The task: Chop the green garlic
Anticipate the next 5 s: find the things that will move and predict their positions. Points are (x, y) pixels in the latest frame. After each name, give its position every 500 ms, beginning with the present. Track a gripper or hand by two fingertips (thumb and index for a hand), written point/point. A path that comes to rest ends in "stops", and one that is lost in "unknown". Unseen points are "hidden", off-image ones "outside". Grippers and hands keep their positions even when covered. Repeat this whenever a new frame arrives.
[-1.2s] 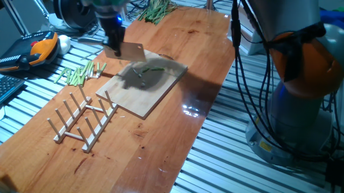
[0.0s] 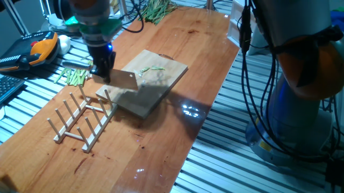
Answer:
steel cleaver: (107, 76) (106, 78) (105, 78) (109, 75) (108, 75) (106, 78) (100, 86) (96, 90) (93, 93) (93, 96) (95, 98)
wooden peg rack: (84, 120) (84, 120) (84, 120) (84, 120) (94, 127) (102, 132) stops
human hand: outside outside outside (56, 120)/(67, 114) (67, 128)/(78, 123) (45, 115)/(57, 111) outside outside outside outside outside
gripper: (107, 79)/(108, 79) (104, 83)/(104, 83) (105, 81)/(105, 81) (108, 78)/(108, 78) (108, 79)/(109, 78) (106, 81)/(107, 81) (99, 91)/(100, 90) (95, 92)/(96, 92) (93, 95)/(94, 95) (92, 97)/(92, 97) (94, 102)/(94, 102)

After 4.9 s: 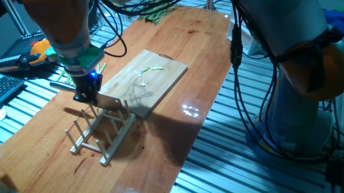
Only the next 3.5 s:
steel cleaver: (95, 98) (98, 98) (101, 101) (104, 104) (105, 107) stops
gripper: (93, 101)/(93, 100) (97, 104)/(97, 104) (101, 101)/(101, 100) (103, 108)/(104, 108) (103, 111)/(105, 108) (98, 107)/(103, 102) (100, 94)/(103, 91) (103, 87)/(103, 87)

